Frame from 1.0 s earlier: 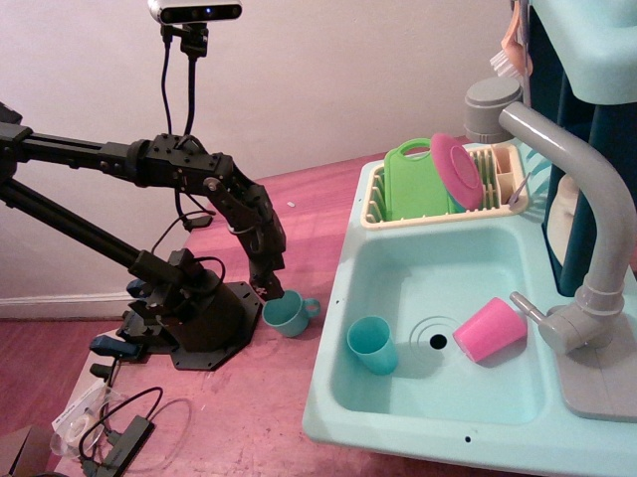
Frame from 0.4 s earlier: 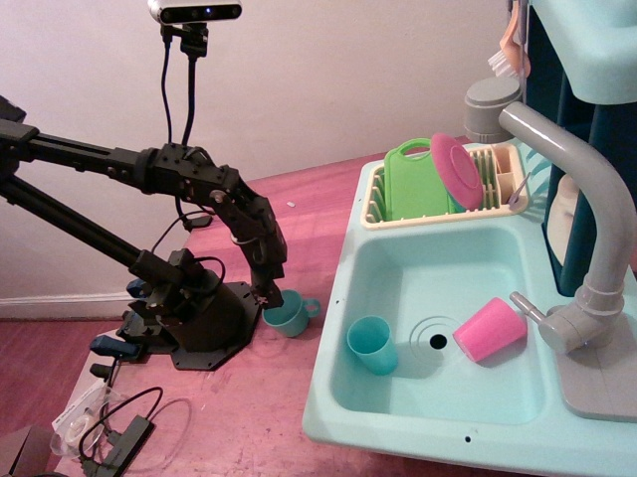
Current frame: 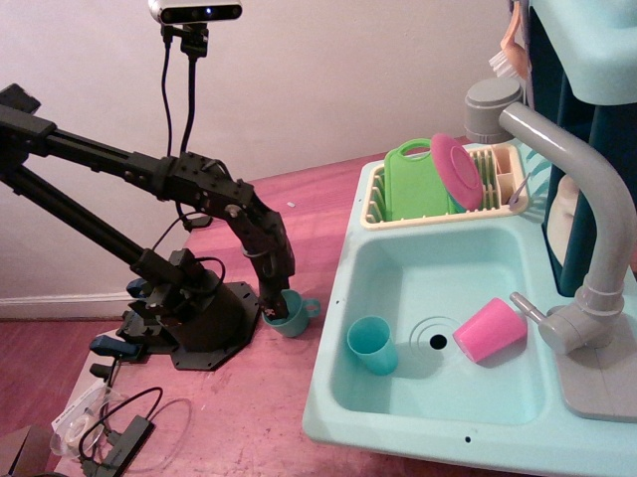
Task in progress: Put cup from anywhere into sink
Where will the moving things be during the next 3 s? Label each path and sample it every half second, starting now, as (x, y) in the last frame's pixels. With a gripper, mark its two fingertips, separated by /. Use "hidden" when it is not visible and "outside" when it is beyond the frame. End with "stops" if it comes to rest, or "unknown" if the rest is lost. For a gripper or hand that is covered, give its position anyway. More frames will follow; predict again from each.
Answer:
teal mug with handle: (289, 313) (287, 319) (285, 326) (320, 297) (354, 267) (376, 272) (388, 300)
black robot gripper: (280, 319)/(282, 299) (281, 320)/(283, 307) (283, 321)/(284, 314) (316, 291)/(317, 284) (349, 261)/(350, 254) (365, 260)/(366, 248) (368, 277)/(370, 256)

